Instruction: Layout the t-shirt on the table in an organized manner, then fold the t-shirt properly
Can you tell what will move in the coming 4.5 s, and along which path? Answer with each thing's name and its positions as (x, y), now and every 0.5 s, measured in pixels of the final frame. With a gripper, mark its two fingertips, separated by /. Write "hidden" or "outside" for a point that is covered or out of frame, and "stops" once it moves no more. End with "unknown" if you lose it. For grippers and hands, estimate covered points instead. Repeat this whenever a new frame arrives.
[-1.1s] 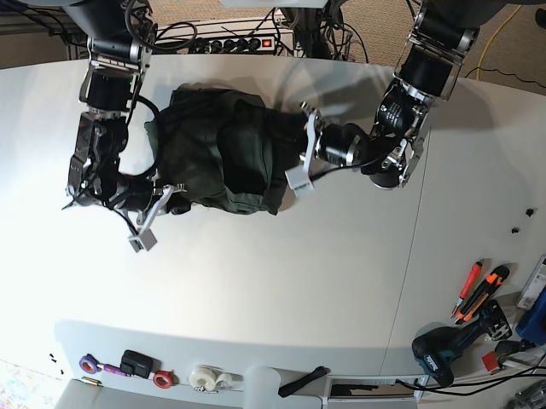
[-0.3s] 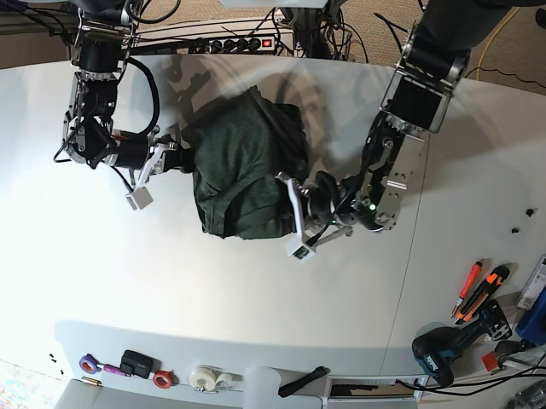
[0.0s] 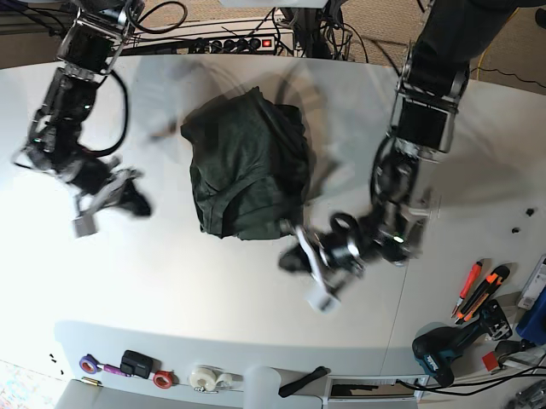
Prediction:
dark green t-shirt: (248, 166) (248, 166) (224, 170) (111, 183) (49, 170) stops
robot's left gripper: (281, 264)/(281, 264) (393, 292)/(392, 292) (405, 248)/(405, 248) (404, 246)/(404, 246) (400, 249)/(400, 248) (450, 302)/(449, 302) (465, 154)/(464, 154) outside outside (350, 6)/(349, 6)
robot's right gripper: (158, 201)/(158, 201) (256, 196)/(256, 196) (279, 164)/(279, 164) (122, 185)/(122, 185) (67, 181)/(67, 181) (17, 255)/(16, 255) (66, 134)/(65, 134) (97, 4)/(96, 4) outside (218, 15)/(218, 15)

